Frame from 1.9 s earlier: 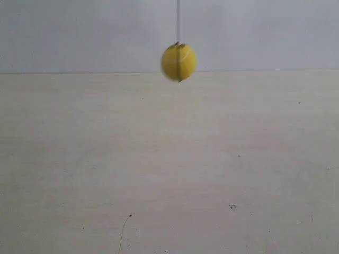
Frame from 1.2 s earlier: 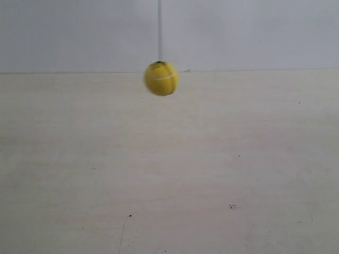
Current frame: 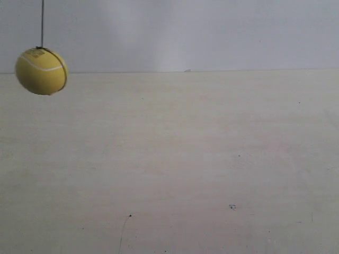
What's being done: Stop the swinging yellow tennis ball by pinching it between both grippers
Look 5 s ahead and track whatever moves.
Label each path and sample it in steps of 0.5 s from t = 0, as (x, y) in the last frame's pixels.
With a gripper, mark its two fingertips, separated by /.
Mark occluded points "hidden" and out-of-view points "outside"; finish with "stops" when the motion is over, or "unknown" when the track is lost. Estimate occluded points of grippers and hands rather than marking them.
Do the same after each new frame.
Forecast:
yellow tennis ball: (41, 71) (216, 26) (169, 68) (169, 60) (115, 67) (174, 53) (128, 78) (124, 76) (120, 74) (130, 74) (144, 75)
robot's left gripper: outside (69, 25)/(70, 26) (117, 99)/(117, 100) (118, 97)/(119, 98) (137, 109)/(137, 111) (134, 100)/(134, 102) (132, 92)/(133, 93) (136, 92)/(137, 94) (132, 90)/(133, 92) (126, 87)/(127, 89) (127, 81)/(128, 83)
robot's right gripper: outside (292, 62)/(292, 62) (221, 101)/(221, 101) (217, 91)/(217, 91) (195, 89)/(195, 89) (194, 82)/(194, 82) (194, 81)/(194, 81) (191, 78)/(191, 78) (190, 77)/(190, 77) (187, 86)/(187, 86) (184, 81)/(184, 81)

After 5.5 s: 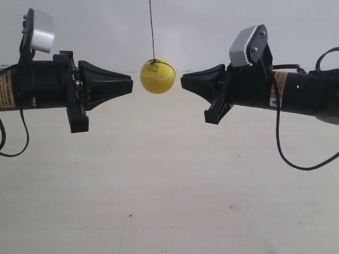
yellow tennis ball: (158, 76) (155, 77) (152, 83) (149, 86) (138, 80) (135, 78) (141, 81) (141, 80) (132, 62) (120, 48) (123, 52)
robot's left gripper: (135, 84)/(136, 86) (135, 89)/(136, 90) (134, 89)/(134, 91) (134, 91)/(135, 93) (135, 98)/(136, 100) (133, 97)/(134, 99) (123, 87)/(124, 89) (124, 86)/(125, 88) (126, 84)/(127, 86) (126, 84)/(127, 86) (121, 86)/(122, 88)
robot's right gripper: (180, 81)/(180, 81) (177, 78)/(177, 78) (176, 73)/(176, 73) (173, 80)/(173, 80) (157, 86)/(157, 86) (160, 87)/(160, 87) (160, 87)/(160, 87) (159, 86)/(159, 86) (157, 84)/(157, 84) stops

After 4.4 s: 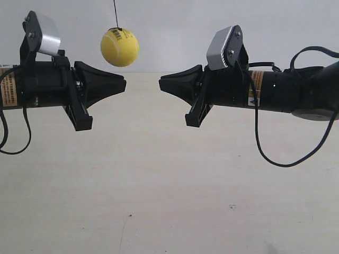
yellow tennis ball: (120, 47) (120, 50) (136, 57) (134, 58) (132, 60) (129, 60) (122, 60) (125, 61) (126, 63) (126, 67) (126, 71)
robot's left gripper: (126, 84)/(127, 86) (121, 86)/(122, 88) (117, 63)/(118, 64) (118, 63)/(120, 65) (118, 63)/(120, 65) (120, 62)/(122, 64) (120, 62)/(122, 64) (120, 62)/(122, 64) (120, 62)/(122, 64) (120, 62)/(122, 64) (116, 59)/(117, 61)
robot's right gripper: (157, 84)/(157, 84) (157, 83)/(157, 83) (157, 81)/(157, 81) (153, 66)/(153, 66) (150, 59)/(150, 59) (149, 60)/(149, 60) (139, 67)/(139, 67) stops

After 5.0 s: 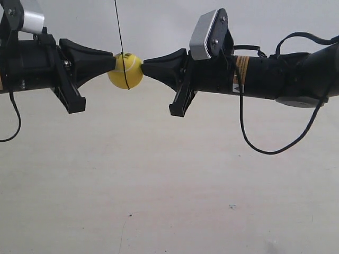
yellow tennis ball: (126, 71) (110, 75) (94, 79) (92, 86) (103, 93) (119, 91) (78, 90) (111, 92) (95, 84) (101, 80) (113, 77)
robot's left gripper: (116, 59)/(117, 61) outside outside outside outside outside outside (40, 26)/(43, 28) (57, 22)/(60, 24) (67, 42)/(69, 44) (94, 66)/(95, 68)
robot's right gripper: (140, 68)/(140, 68) (173, 51)/(173, 51) outside outside outside outside outside outside (255, 19)/(255, 19) (215, 57)/(215, 57) (194, 77)/(194, 77)

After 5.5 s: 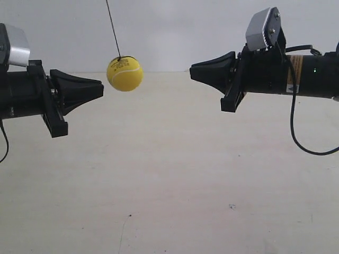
yellow tennis ball: (124, 74) (111, 72) (107, 77) (111, 91) (99, 99) (112, 87) (104, 78) (102, 78) (102, 87) (101, 98) (109, 91)
robot's left gripper: (104, 88)/(105, 90) (105, 87)/(107, 89) (95, 83)/(96, 85) (95, 80)/(96, 82) (96, 79)/(98, 81) (97, 80)/(98, 82) (100, 83)/(101, 85) (100, 83)/(101, 85) (93, 84)/(94, 86) stops
robot's right gripper: (188, 72)/(188, 72) (187, 60)/(187, 60) (176, 72)/(176, 72) (152, 83)/(152, 83) (148, 79)/(148, 79) (132, 87)/(132, 87) (129, 89)/(129, 89) (129, 88)/(129, 88) (130, 83)/(130, 83) stops

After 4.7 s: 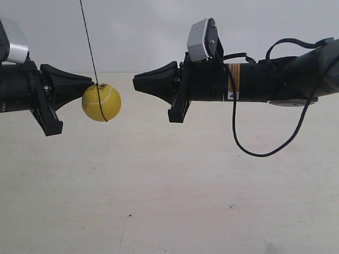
yellow tennis ball: (101, 103) (113, 85) (113, 94) (108, 102) (115, 92) (115, 94) (116, 97) (117, 98) (113, 98) (110, 97) (115, 92)
robot's left gripper: (94, 85)/(95, 87) (95, 85)/(96, 87) (95, 85)/(96, 87) (95, 85)/(96, 87) (95, 85)/(96, 87) (97, 92)/(98, 94) (98, 95)/(99, 97) (98, 94)/(99, 96) (94, 94)/(95, 96) (77, 87)/(78, 89) (72, 87)/(73, 89)
robot's right gripper: (130, 84)/(130, 84) (132, 75)/(132, 75) (136, 75)/(136, 75) (136, 68)/(136, 68) (129, 80)/(129, 80) (127, 82)/(127, 82) (126, 82)/(126, 82) (126, 82)/(126, 82) (146, 71)/(146, 71) (151, 69)/(151, 69) (151, 70)/(151, 70)

